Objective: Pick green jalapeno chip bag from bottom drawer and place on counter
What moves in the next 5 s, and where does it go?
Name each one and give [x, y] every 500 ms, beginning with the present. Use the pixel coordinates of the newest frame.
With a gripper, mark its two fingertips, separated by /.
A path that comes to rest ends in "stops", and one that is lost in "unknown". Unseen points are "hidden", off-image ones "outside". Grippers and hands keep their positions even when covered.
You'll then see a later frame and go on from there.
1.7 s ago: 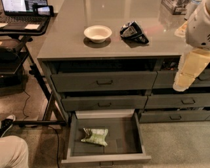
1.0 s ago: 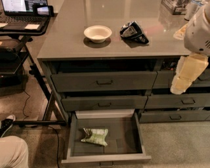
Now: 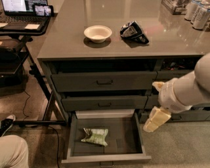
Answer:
robot gripper: [147, 130]/[153, 84] [143, 130]/[150, 85] [139, 129]/[147, 87] [128, 134]/[135, 97] [119, 136]/[126, 102] [113, 138]/[120, 106] [111, 141]/[118, 110] [108, 144]/[115, 114] [102, 147]/[108, 119] [99, 148]/[103, 122] [96, 148]/[100, 124]

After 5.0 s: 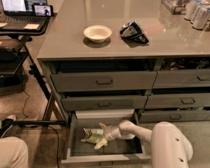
green jalapeno chip bag: [95, 136] [95, 136] [95, 136] [95, 136] [95, 137] [95, 137] [97, 138] [99, 135] [101, 129] [107, 118] [113, 104]
robot gripper: [96, 148]/[100, 124] [94, 148]/[99, 124] [92, 147]/[97, 125] [91, 146]/[95, 126] [90, 144]/[93, 129] [90, 143]/[92, 132] [93, 142]/[94, 133] [95, 139]/[97, 129] [97, 134]/[99, 122] [103, 124]/[105, 111] [109, 109]/[110, 95]

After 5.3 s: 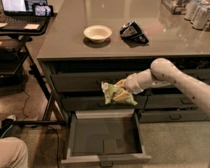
green jalapeno chip bag: [118, 94] [117, 93] [111, 87] [97, 78] [82, 69] [71, 66] [65, 64] [64, 59] [61, 48] [60, 39] [61, 34]
robot gripper: [114, 99]/[115, 85] [113, 98]/[114, 84] [107, 94]/[109, 77] [94, 85]/[94, 68] [79, 76]/[78, 59] [67, 73]/[66, 55] [61, 71]/[60, 53] [59, 65]/[59, 48] [56, 55]/[57, 38] [54, 46]/[56, 29] [54, 40]/[57, 24]

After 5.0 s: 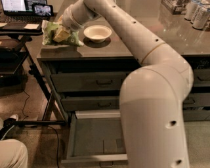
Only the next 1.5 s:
robot gripper: [54, 40]/[57, 24] [53, 39]/[56, 25] [52, 40]/[56, 26] [51, 42]/[56, 28]

